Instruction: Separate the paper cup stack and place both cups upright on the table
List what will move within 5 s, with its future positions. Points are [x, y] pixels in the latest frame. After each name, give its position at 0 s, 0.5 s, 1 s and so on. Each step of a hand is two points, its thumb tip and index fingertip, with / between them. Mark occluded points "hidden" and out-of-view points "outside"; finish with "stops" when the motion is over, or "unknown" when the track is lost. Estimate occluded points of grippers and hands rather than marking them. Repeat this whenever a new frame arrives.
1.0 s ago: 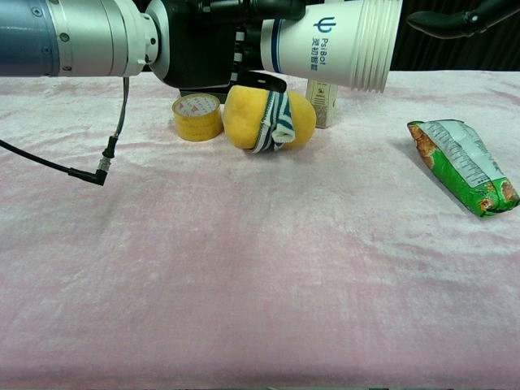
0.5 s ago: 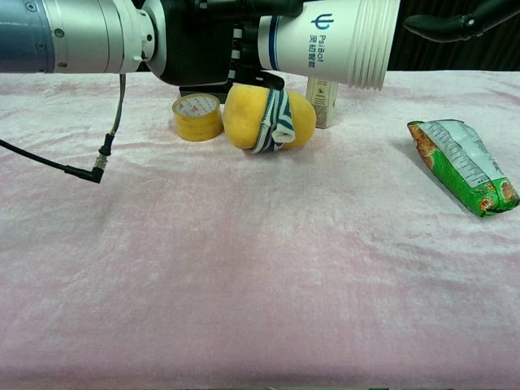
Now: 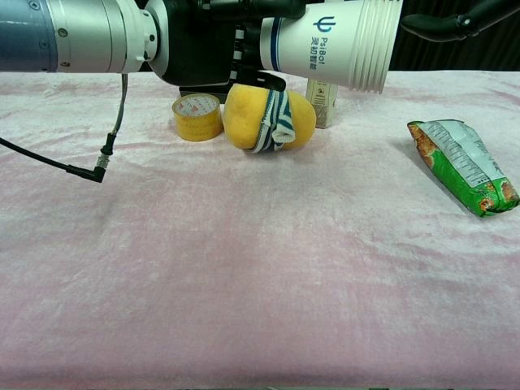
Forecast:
white paper cup stack: [320, 43] [325, 51] [326, 55] [324, 52] [293, 40] [219, 46] [179, 103] [154, 145] [166, 163] [162, 167] [156, 176]
white paper cup stack: [342, 44] [347, 52] [349, 56] [356, 53] [388, 39] [443, 49] [443, 119] [430, 180] [427, 198] [431, 211] [413, 199]
left robot hand: [302, 10]/[297, 27] [307, 17]/[301, 34] [309, 19]/[303, 37] [306, 18]/[301, 36] [272, 9]/[270, 23] [198, 16]/[206, 25] [170, 88]/[190, 75] [154, 148]/[173, 127] [164, 167]/[184, 145] [159, 170]/[180, 149] [156, 171]/[178, 150]
right robot hand: [402, 22]/[384, 0] [398, 24]/[384, 0] [398, 23]/[388, 0] [404, 17]/[394, 2] [422, 2]/[411, 0] outside [450, 80]/[446, 68] [426, 148]/[422, 140] [417, 168]/[414, 161] [421, 194]/[409, 186] [422, 197]/[380, 163]

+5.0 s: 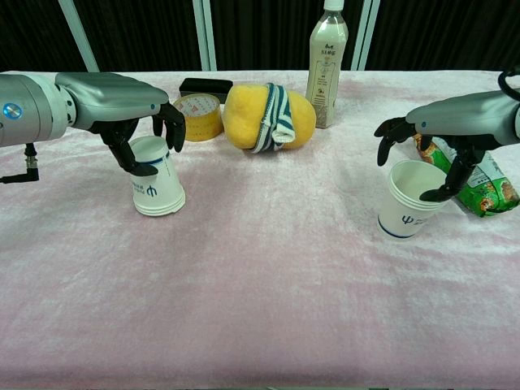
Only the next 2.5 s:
left robot hand: [156, 171]/[178, 150] [141, 187]/[199, 119] [142, 138]/[193, 57] outside outside outside
right robot hand: [422, 197]/[380, 163] [431, 149]/[383, 103] [490, 80]/[443, 11] outside outside outside

